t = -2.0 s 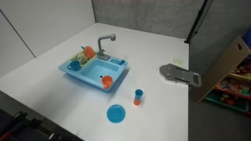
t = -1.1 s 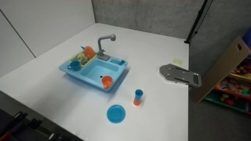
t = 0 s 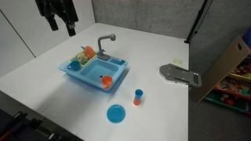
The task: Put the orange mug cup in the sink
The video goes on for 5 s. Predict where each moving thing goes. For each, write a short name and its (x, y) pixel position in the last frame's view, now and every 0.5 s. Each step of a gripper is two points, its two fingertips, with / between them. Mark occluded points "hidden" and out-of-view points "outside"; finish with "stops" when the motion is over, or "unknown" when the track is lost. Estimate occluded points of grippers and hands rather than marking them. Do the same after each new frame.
gripper: (72, 37)/(56, 32) (88, 53)/(74, 47) (101, 64)/(88, 58) (107, 77)/(96, 70) (107, 77)/(96, 70) (108, 79)/(97, 72) (110, 82)/(100, 75) (110, 84)/(99, 77) (111, 83)/(100, 76) (112, 85)/(102, 78) (111, 85)/(103, 80)

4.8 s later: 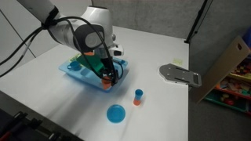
orange mug: (107, 82) (105, 75) (102, 71) (99, 69) (96, 68) (98, 69) (100, 71) (103, 73) stops
gripper: (113, 85)/(102, 78) (110, 83)/(103, 79) (105, 70)/(99, 67) (98, 68)/(91, 65) (99, 70)/(93, 67) (103, 70)/(97, 67) (105, 72)/(99, 70) (107, 74)/(100, 72) (109, 71)/(99, 67) (107, 64)/(96, 60) (103, 62)/(91, 59)

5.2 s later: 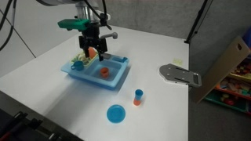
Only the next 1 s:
gripper: (101, 61)/(88, 58) (90, 47)/(76, 45) (72, 18)/(56, 18)

